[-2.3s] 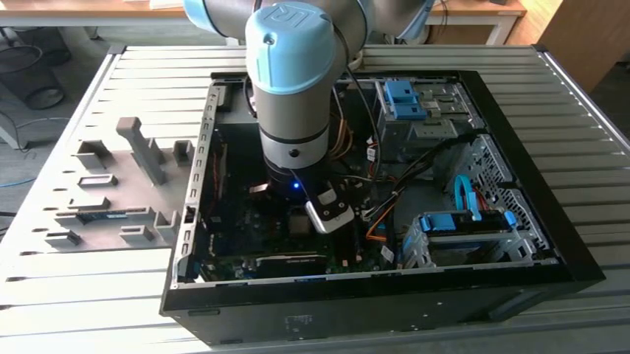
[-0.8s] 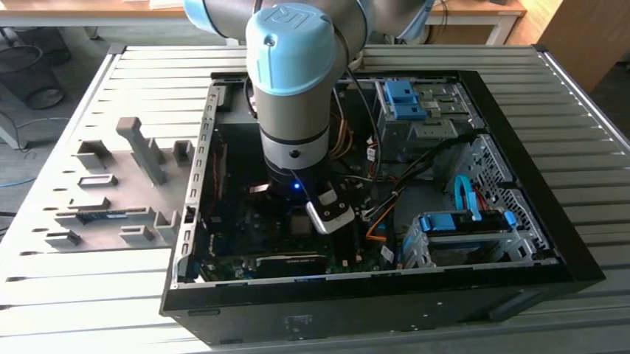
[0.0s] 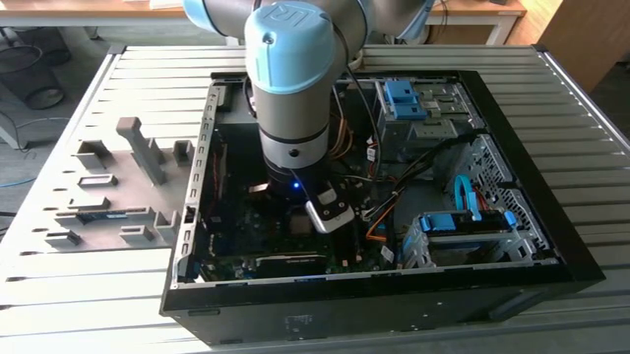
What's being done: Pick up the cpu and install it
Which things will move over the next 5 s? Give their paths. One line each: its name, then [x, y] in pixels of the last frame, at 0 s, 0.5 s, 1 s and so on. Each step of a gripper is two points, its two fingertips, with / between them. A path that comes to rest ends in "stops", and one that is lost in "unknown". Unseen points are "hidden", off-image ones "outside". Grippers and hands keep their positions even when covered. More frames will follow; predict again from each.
gripper: [316, 226]/[289, 227] [316, 225]/[288, 227] [316, 225]/[288, 227] [315, 225]/[287, 227] [315, 225]/[287, 227] [315, 224]/[287, 226] [315, 219]/[287, 221] [313, 219]/[292, 220] [311, 219]/[303, 220] [313, 219]/[313, 219] [320, 218]/[320, 218]

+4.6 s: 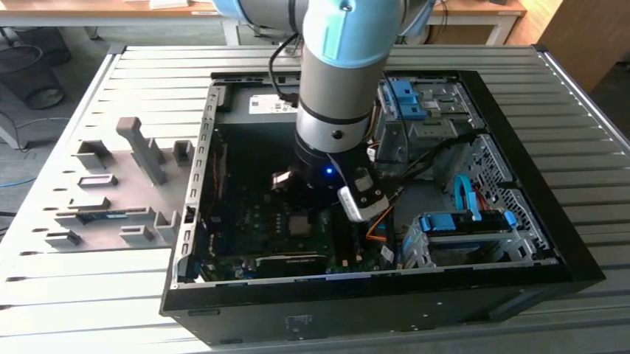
gripper: [315, 219]/[314, 219] [321, 218]/[321, 218] [321, 218]/[321, 218] [328, 218]/[328, 218] [334, 218]/[334, 218] [333, 217]/[333, 217] [331, 213]/[331, 213] [329, 211]/[329, 211] stops

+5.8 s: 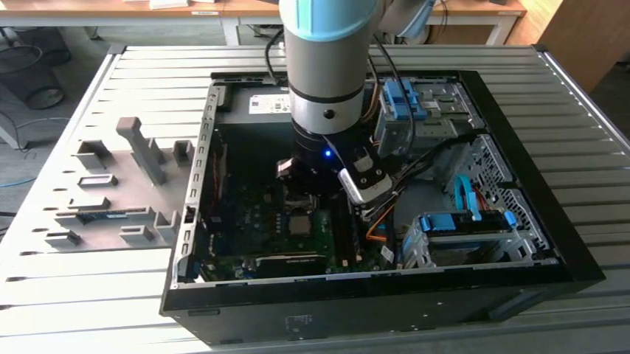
gripper: [326, 204]/[326, 204] [326, 198]/[326, 198] [326, 198]/[326, 198] [326, 198]/[326, 198] [326, 198]/[326, 198] [326, 198]/[326, 198] [325, 192]/[325, 192] [324, 187]/[324, 187] stops

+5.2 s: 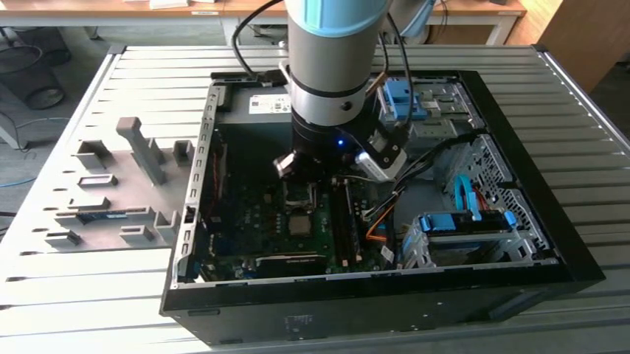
gripper: [320, 188]/[320, 188] [319, 188]/[319, 188] [318, 188]/[318, 188] [317, 186]/[317, 186] [317, 186]/[317, 187] [326, 184]/[326, 184] [330, 178]/[330, 178] stops

